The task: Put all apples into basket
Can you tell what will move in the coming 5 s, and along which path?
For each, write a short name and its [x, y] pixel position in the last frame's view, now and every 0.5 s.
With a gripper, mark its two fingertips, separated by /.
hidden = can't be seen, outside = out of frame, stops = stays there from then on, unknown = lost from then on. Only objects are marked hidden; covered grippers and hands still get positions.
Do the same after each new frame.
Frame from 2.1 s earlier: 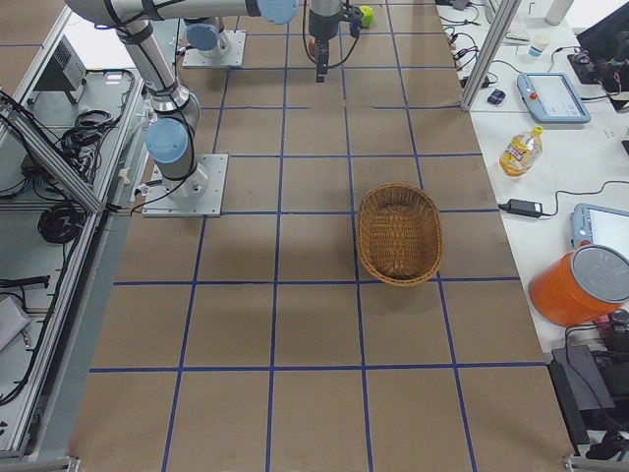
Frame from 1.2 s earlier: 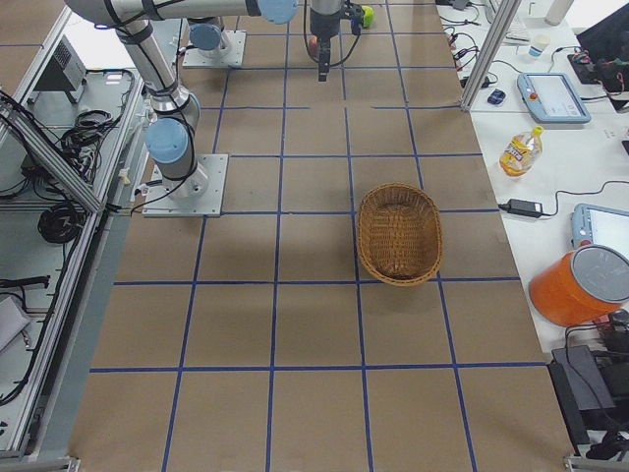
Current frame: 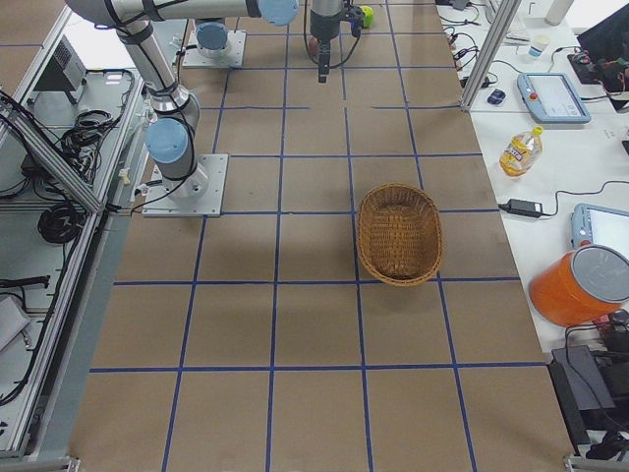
red-yellow apple: [316, 45] [321, 44] [327, 44] [335, 54] [345, 75] [353, 92] [357, 100] stops
robot's left gripper: [316, 25]/[318, 37] [315, 37]/[316, 49] [320, 37]/[321, 46] [334, 54]/[340, 62] [343, 81]/[350, 90] [353, 93]/[359, 105] [365, 55]/[371, 65] [348, 5]/[351, 18] outside/[328, 6] outside/[321, 10] [322, 8]/[322, 18]
robot's right gripper: [322, 62]/[322, 83] [321, 62]/[322, 83] [321, 63]/[321, 83] [320, 67]/[320, 86] [321, 69]/[321, 88] [323, 71]/[323, 90] [342, 85]/[343, 105] [358, 90]/[358, 110] [358, 83]/[356, 102] [356, 81]/[354, 99] [360, 85]/[358, 102]

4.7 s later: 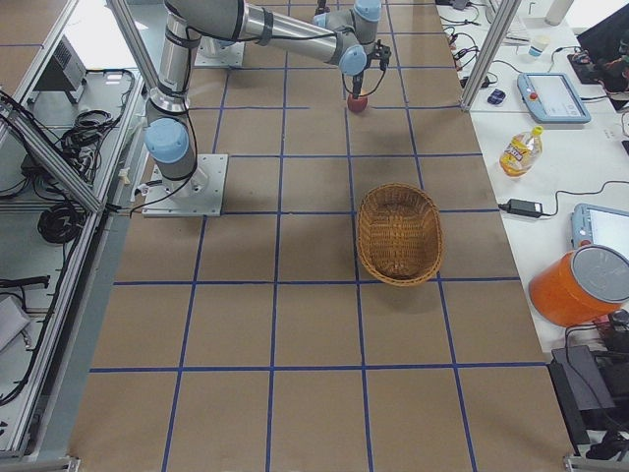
red-yellow apple: [357, 100] [357, 100] [362, 108] [371, 122] [380, 135] [387, 169] [392, 219] [396, 248] [398, 262] stops
dark red apple: [323, 15] [323, 15] [327, 22] [332, 34] [338, 45] [345, 63] [354, 85] [359, 88] [362, 84] hidden hidden
robot's left gripper: [321, 5]/[321, 15] [323, 8]/[322, 17] [328, 7]/[327, 15] [334, 28]/[335, 35] [335, 54]/[338, 62] [346, 74]/[349, 82] [351, 82]/[356, 92] [364, 46]/[372, 55] outside outside outside/[369, 2]
robot's right gripper: [358, 80]/[356, 98] [359, 89]/[357, 105] [359, 92]/[357, 108] [362, 94]/[360, 107] [380, 102]/[377, 117] [389, 161]/[390, 179] [392, 217]/[397, 237] [396, 246]/[402, 266] [396, 248]/[403, 271] [394, 216]/[403, 241] [392, 134]/[404, 155]

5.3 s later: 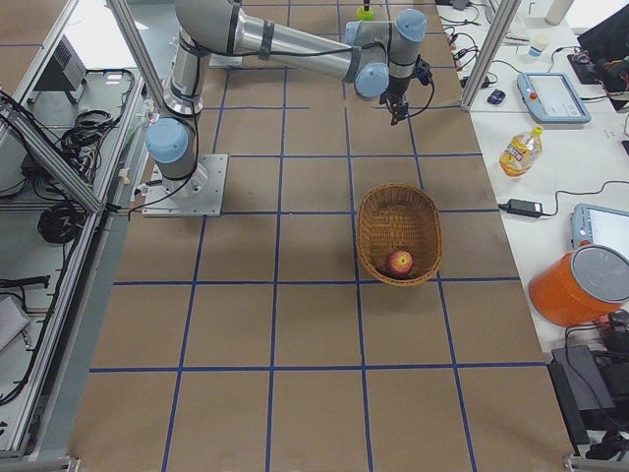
dark red apple: hidden hidden [366, 86] [368, 85] [370, 83] [373, 82] [385, 106] [400, 139] [412, 170] [411, 195] [410, 220]
green apple: [365, 17] hidden hidden hidden hidden [365, 15] [361, 31] [356, 53] [352, 73] [351, 84] [351, 95]
robot's left gripper: outside/[368, 8] [365, 7]/[365, 17] [365, 4]/[366, 14] [364, 4]/[365, 13] [363, 2]/[364, 11] [364, 9]/[364, 17] [364, 6]/[363, 13] [355, 31]/[357, 39] [349, 72]/[353, 82] [347, 90]/[351, 103] [359, 67]/[362, 81]
robot's right gripper: [384, 107]/[394, 126] [375, 83]/[386, 100] [367, 73]/[376, 90] [364, 70]/[372, 88] [364, 77]/[371, 95] [366, 78]/[373, 94] [384, 74]/[389, 92] [408, 113]/[408, 132] [412, 163]/[410, 182] [412, 197]/[412, 218] [411, 215]/[411, 236]

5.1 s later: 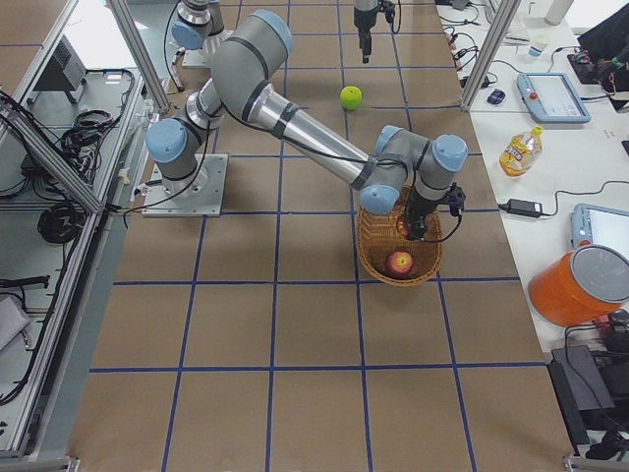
robot's left gripper: [363, 50]/[366, 64] outside/[356, 6] outside outside outside stops
robot's right gripper: [410, 218]/[410, 239] [405, 226]/[405, 247] [406, 225]/[405, 249] [402, 192]/[402, 217] [391, 116]/[391, 137] [383, 84]/[381, 103] [373, 77]/[370, 94] [359, 80]/[356, 96] [354, 85]/[351, 101] [349, 90]/[347, 105] [353, 90]/[350, 104]

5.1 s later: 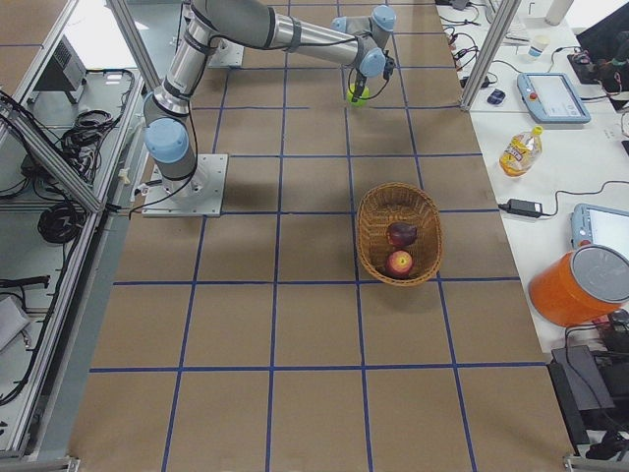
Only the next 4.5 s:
green apple: [358, 94] [372, 121] [386, 147] [399, 174] [396, 200] [394, 206] stops
robot's right gripper: [355, 88]/[353, 102] [378, 89]/[374, 104] [396, 134]/[394, 151] [396, 178]/[398, 197] [392, 194]/[393, 214] [389, 195]/[391, 218] [390, 173]/[392, 196] [368, 105]/[369, 128] [336, 65]/[334, 85] [326, 74]/[323, 94]

